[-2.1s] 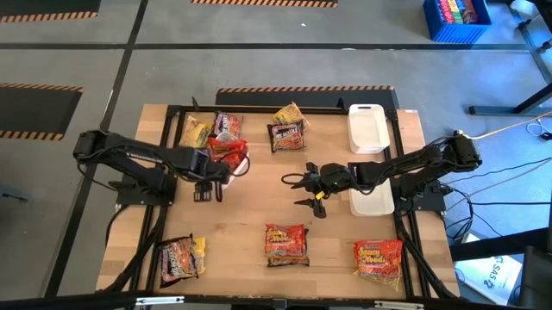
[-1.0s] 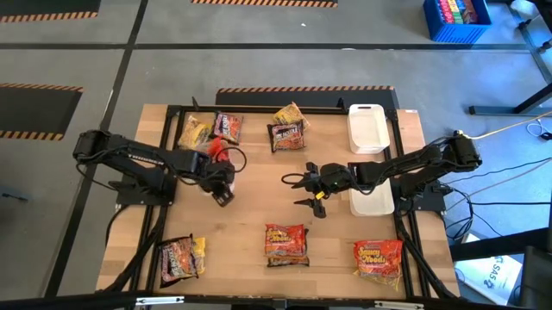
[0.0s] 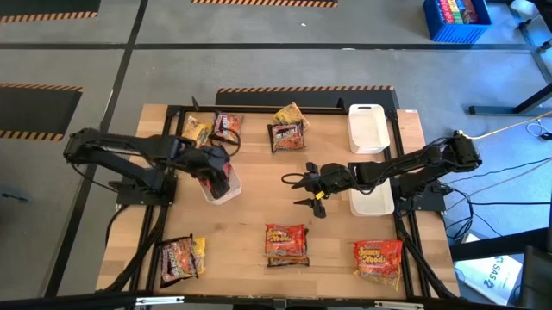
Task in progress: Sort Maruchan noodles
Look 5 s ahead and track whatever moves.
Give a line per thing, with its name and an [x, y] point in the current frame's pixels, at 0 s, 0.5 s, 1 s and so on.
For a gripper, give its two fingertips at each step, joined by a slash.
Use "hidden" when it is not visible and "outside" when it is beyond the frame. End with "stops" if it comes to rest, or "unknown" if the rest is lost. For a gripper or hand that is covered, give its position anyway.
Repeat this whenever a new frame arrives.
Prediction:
red noodle packet: [211, 168] [210, 166] [210, 166] [212, 166] [212, 167] [211, 167] [211, 167] [208, 162] [206, 156] stops
robot's left gripper: [225, 173]/[228, 179] [201, 156]/[209, 164] [200, 161]/[208, 168] [211, 168]/[219, 174] [203, 159]/[212, 166] [201, 163]/[210, 170] [208, 165]/[211, 168] [207, 160]/[208, 161] [206, 151]/[206, 153] stops

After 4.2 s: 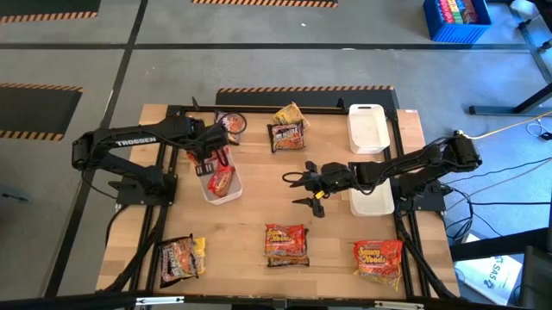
robot's left gripper: [207, 150]/[207, 152] [205, 152]/[205, 154] [204, 156]/[204, 158] [202, 158]/[204, 161] [200, 150]/[204, 157] [209, 167]/[217, 170] [205, 172]/[213, 175] [208, 169]/[215, 172] [215, 170]/[221, 173] [218, 170]/[218, 170] [216, 166]/[216, 166]

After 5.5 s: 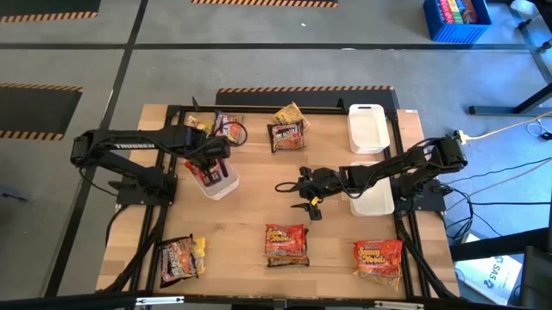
white plastic container: [212, 174] [208, 173] [209, 169] [209, 169] [203, 168] stops
red noodle packet: [211, 170] [206, 168] [204, 165] [204, 164] [199, 166] stops
robot's left gripper: [211, 163]/[211, 163] [206, 164]/[206, 164] [207, 158]/[207, 158] [203, 159]/[203, 159] [198, 159]/[198, 165] [214, 166]/[218, 172] [264, 186]/[264, 193] [272, 198]/[272, 206] stops
robot's right gripper: [290, 206]/[288, 193] [290, 206]/[288, 193] [289, 206]/[287, 193] [290, 207]/[287, 194] [289, 208]/[287, 195] [289, 208]/[287, 195] [299, 207]/[298, 194] [339, 227]/[339, 216] [364, 230]/[367, 222] [364, 238]/[367, 230] [368, 248]/[373, 239]

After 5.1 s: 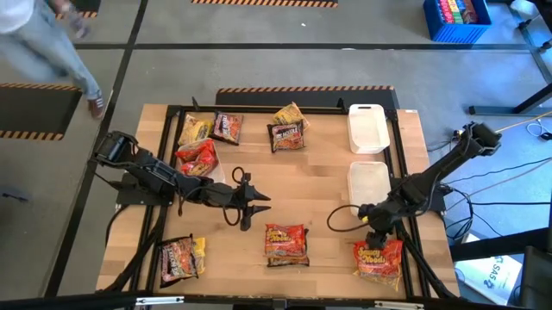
red noodle packet: [378, 258] [377, 259] [377, 260] [365, 257] [346, 251] stops
white plastic container: [370, 189] [370, 189] [370, 189] [370, 189] [370, 189] [370, 189] [368, 188] [363, 189] [355, 192] stops
robot's right gripper: [370, 250]/[374, 241] [366, 257]/[369, 248] [368, 256]/[369, 253] [362, 255]/[362, 255] [335, 234]/[335, 234] [342, 234]/[343, 225] [338, 247]/[342, 230] [339, 255]/[342, 239] [341, 261]/[344, 244] [340, 259]/[341, 250] [339, 258]/[339, 252]

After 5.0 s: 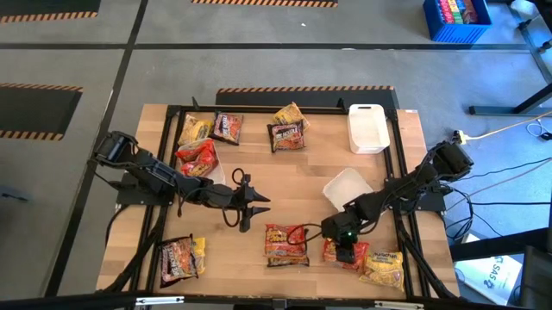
red noodle packet: [345, 253] [324, 235] [304, 211] [286, 179] [280, 177] [273, 179] [273, 179] [277, 183] [285, 186] [289, 182] [289, 179]
robot's left gripper: [270, 202]/[270, 209] [270, 202]/[270, 209] [266, 198]/[266, 205] [263, 174]/[265, 184] [267, 168]/[269, 181] [271, 175]/[273, 188] [271, 178]/[272, 186] [271, 180]/[272, 188] [275, 184]/[275, 193] [279, 175]/[280, 185] [279, 175]/[280, 184]
robot's right gripper: [339, 258]/[339, 252] [334, 250]/[333, 244] [306, 215]/[306, 208] [287, 183]/[288, 177] [285, 181]/[285, 175] [277, 185]/[277, 179] [274, 187]/[274, 181] [291, 195]/[290, 180] [309, 191]/[309, 175] [302, 194]/[300, 177] [294, 187]/[292, 173]

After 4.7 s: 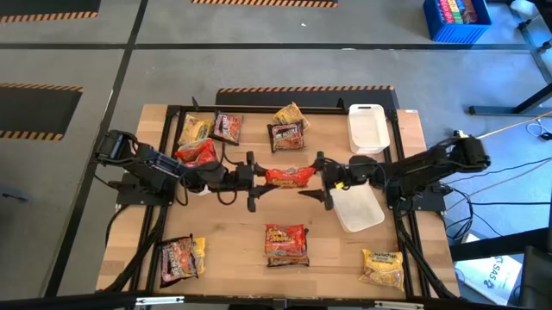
red noodle packet: [290, 177] [288, 179] [287, 181] [283, 183] [281, 183] [281, 182] [281, 183] [280, 182] stops
robot's left gripper: [279, 175]/[280, 185] [279, 174]/[280, 184] [273, 169]/[274, 185] [271, 163]/[273, 181] [278, 174]/[279, 192] [277, 177]/[279, 194] [273, 173]/[275, 190] [275, 179]/[277, 195] [272, 170]/[274, 187] [273, 173]/[273, 193] [275, 178]/[275, 199]
robot's right gripper: [298, 192]/[295, 175] [293, 185]/[292, 177] [292, 188]/[291, 181] [289, 189]/[289, 182] [284, 189]/[284, 182] [284, 192]/[284, 184] stops

